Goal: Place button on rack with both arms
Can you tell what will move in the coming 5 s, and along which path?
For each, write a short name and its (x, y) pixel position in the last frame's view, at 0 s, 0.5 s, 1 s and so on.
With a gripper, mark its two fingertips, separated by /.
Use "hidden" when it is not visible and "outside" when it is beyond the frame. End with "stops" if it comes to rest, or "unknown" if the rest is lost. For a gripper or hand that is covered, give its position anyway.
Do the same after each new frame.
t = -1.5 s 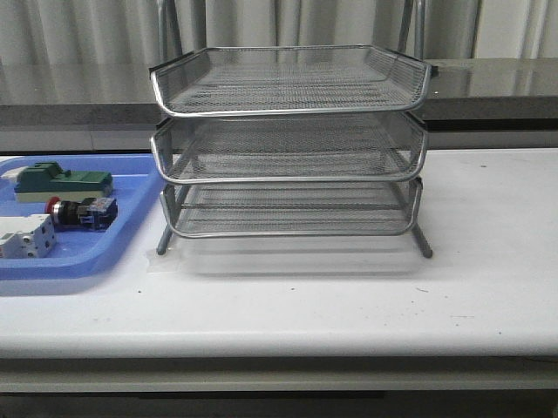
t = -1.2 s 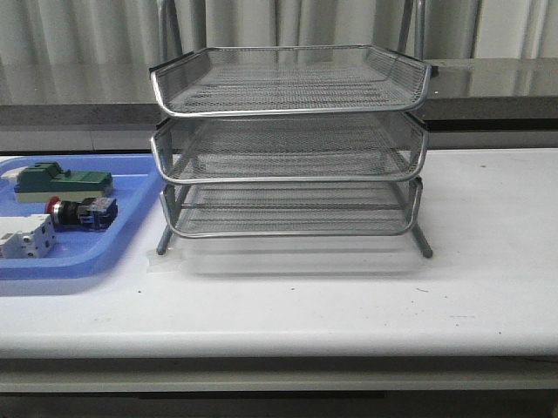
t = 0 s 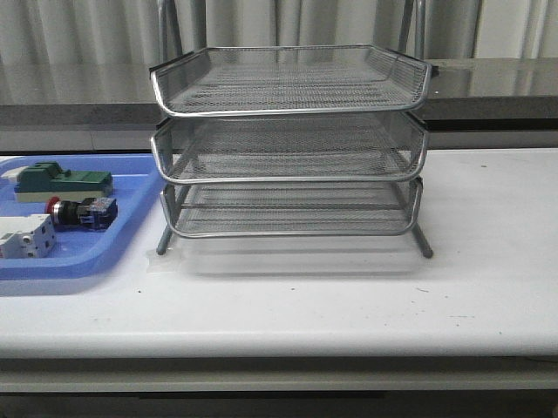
silver mesh tray: (289, 147) (289, 147) (289, 147) (289, 147) (289, 147) (289, 147) (289, 145) (289, 162) (292, 179) (293, 187) (293, 189)
robot's right gripper: outside outside outside (463, 118)/(501, 157) (416, 153)/(445, 187) (380, 156)/(401, 186) (386, 169)/(392, 179) (394, 217)/(401, 227) (420, 260)/(428, 271) (422, 253)/(457, 290) (474, 184)/(516, 212)

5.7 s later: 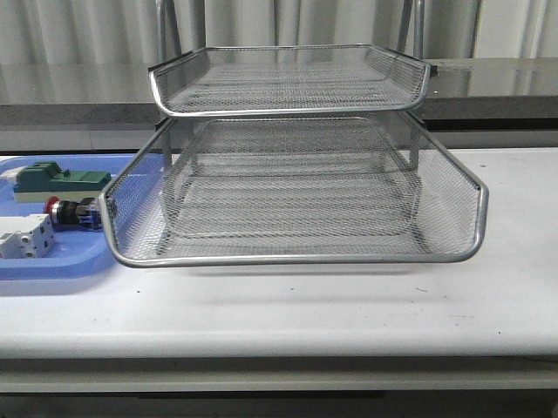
robot's left gripper: outside outside outside outside outside outside outside outside outside outside (10, 100)/(33, 121)

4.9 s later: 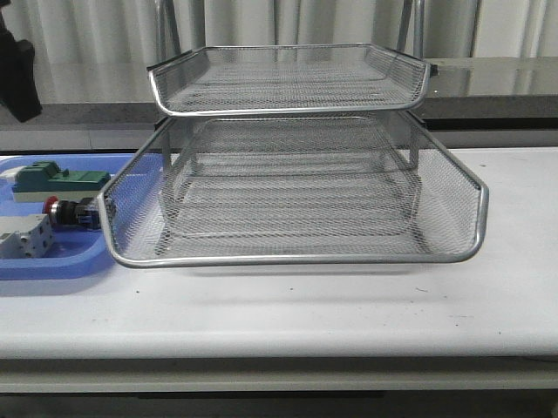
red push button switch: (81, 213) (81, 213) (81, 213) (80, 213) (80, 213) (79, 187) (69, 103) (51, 40) (88, 20) (209, 65) (283, 153)
robot's left gripper: outside/(21, 108) (50, 139)/(55, 163) (88, 175)/(91, 201) (93, 193)/(95, 220) (94, 209)/(96, 233) (96, 188)/(97, 201) (90, 97)/(96, 108) (60, 26)/(68, 35) (93, 8)/(99, 17) (251, 59)/(258, 70) (318, 162)/(327, 180)

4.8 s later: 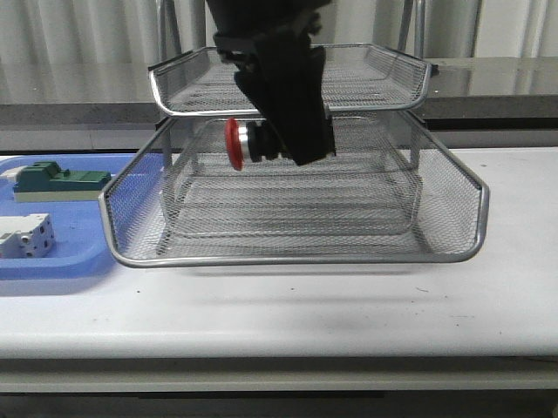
red push button switch: (280, 140) (289, 172) (288, 189) stops
robot's left gripper: (311, 134)/(320, 150) (318, 166)/(328, 188) (317, 160)/(332, 187) (278, 42)/(302, 57) outside outside outside stops

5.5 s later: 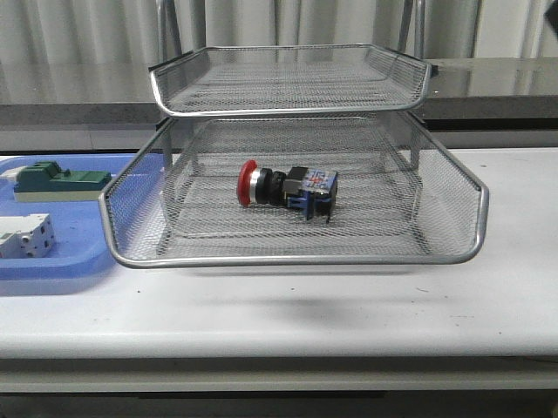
red push button switch: (288, 189) (288, 189) (288, 189) (286, 173) (288, 148) stops
silver mesh tray: (293, 189) (293, 189) (293, 189) (290, 175) (290, 154) stops
robot's right gripper: outside (394, 205)/(394, 205) (322, 318)/(322, 318) (315, 291)/(315, 291) (318, 214)/(318, 214) (317, 217)/(317, 217) (345, 122)/(345, 122) (546, 21)/(546, 21) outside stops

